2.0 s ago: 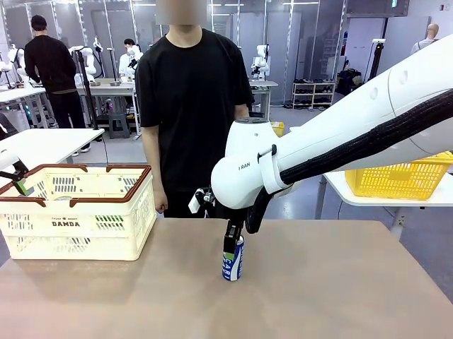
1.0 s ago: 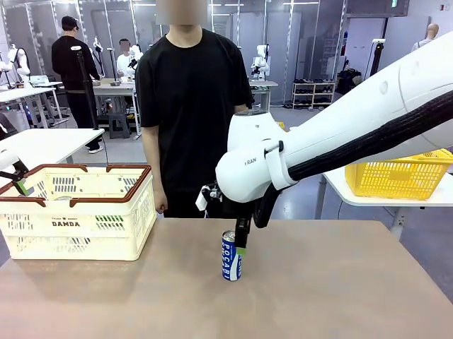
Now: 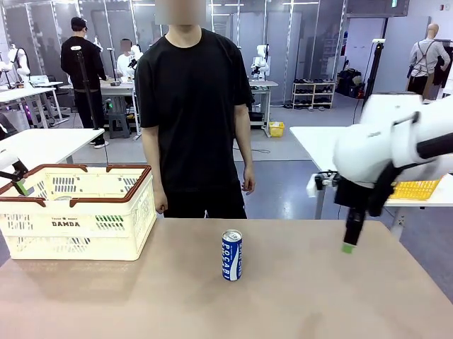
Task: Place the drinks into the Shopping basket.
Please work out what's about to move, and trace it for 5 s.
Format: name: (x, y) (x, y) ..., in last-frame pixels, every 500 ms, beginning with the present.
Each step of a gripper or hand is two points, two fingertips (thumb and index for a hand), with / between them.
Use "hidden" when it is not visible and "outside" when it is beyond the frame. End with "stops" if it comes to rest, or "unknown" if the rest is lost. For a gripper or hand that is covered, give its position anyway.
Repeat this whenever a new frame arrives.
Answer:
hand on the left: (166, 208)/(161, 212) (167, 209)/(162, 212) (171, 209)/(166, 213) (182, 208)/(177, 212) (197, 206)/(192, 209) (209, 203)/(204, 207) (213, 203)/(208, 207) (217, 203)/(212, 207) stops
hand on the right: (243, 189)/(247, 194) (244, 188)/(248, 194) (247, 188)/(250, 194) (257, 186)/(260, 191) (270, 186)/(271, 191) (280, 190)/(280, 195) (288, 193)/(289, 199) (293, 194)/(294, 200) (294, 195)/(296, 202) stops
robot's left gripper: outside/(22, 196) outside/(22, 196) outside/(22, 196) (48, 230)/(83, 204) (142, 238)/(166, 213) (161, 233)/(181, 210) (161, 234)/(182, 211) (188, 239)/(206, 217) (225, 238)/(237, 217) (231, 236)/(243, 216) (229, 241)/(240, 221)
robot's right gripper: (349, 231)/(344, 252) (372, 240)/(366, 260) stops

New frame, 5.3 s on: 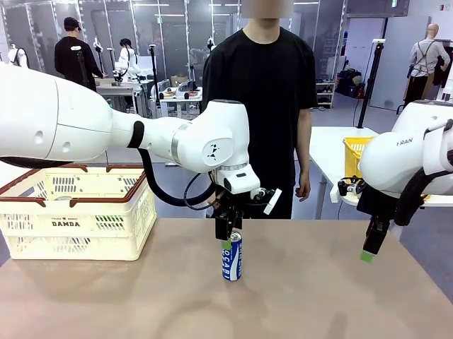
blue Pocari Sweat can: (232, 256) (232, 256) (232, 256) (232, 256) (235, 243) (239, 227) (237, 191) (237, 190) (219, 182) (175, 161) (133, 158)
robot's left gripper: (228, 245)/(239, 225) (227, 255)/(238, 236) (227, 256)/(236, 241) (229, 254)/(234, 247) (232, 256)/(238, 245) (234, 223)/(242, 211) (231, 188)/(241, 177) (230, 189)/(241, 178) (223, 189)/(234, 179) (166, 155)/(175, 145) (112, 147)/(119, 137)

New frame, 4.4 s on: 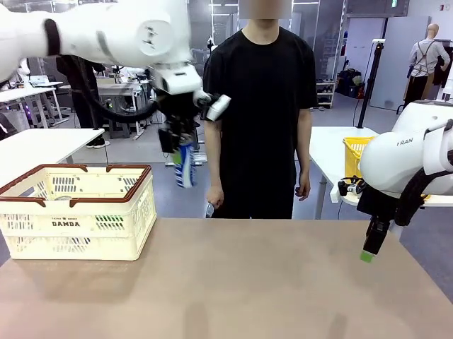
blue Pocari Sweat can: (184, 162) (141, 159) (98, 156) (98, 159) (99, 164) (104, 182) (105, 193) (105, 204) (105, 215) (106, 220) (106, 225)
robot's left gripper: (180, 162)/(189, 152) (119, 146)/(126, 136) (91, 157)/(97, 148) (90, 160)/(96, 151) (93, 167)/(100, 158) (97, 181)/(104, 173) (97, 196)/(106, 188) (100, 209)/(109, 202) (101, 215)/(109, 208) (99, 219)/(107, 212) (99, 222)/(107, 215)

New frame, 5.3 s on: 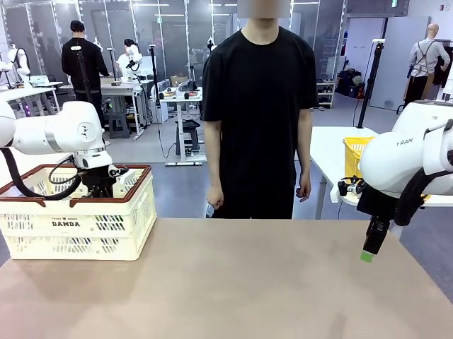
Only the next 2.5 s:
hand on the left: (222, 204)/(217, 208) (222, 203)/(217, 208) (212, 199)/(206, 203) (199, 197)/(195, 200) (185, 199)/(181, 203) (176, 203)/(171, 208)
hand on the right: (297, 195)/(299, 201) (297, 194)/(299, 201) (290, 198)/(291, 205) (278, 198)/(279, 203) (261, 193)/(263, 197) (249, 189)/(251, 194)
robot's left gripper: (99, 223)/(108, 216) (96, 222)/(110, 212) (97, 217)/(111, 207) (95, 199)/(109, 188) (92, 186)/(107, 175) (92, 187)/(107, 176)

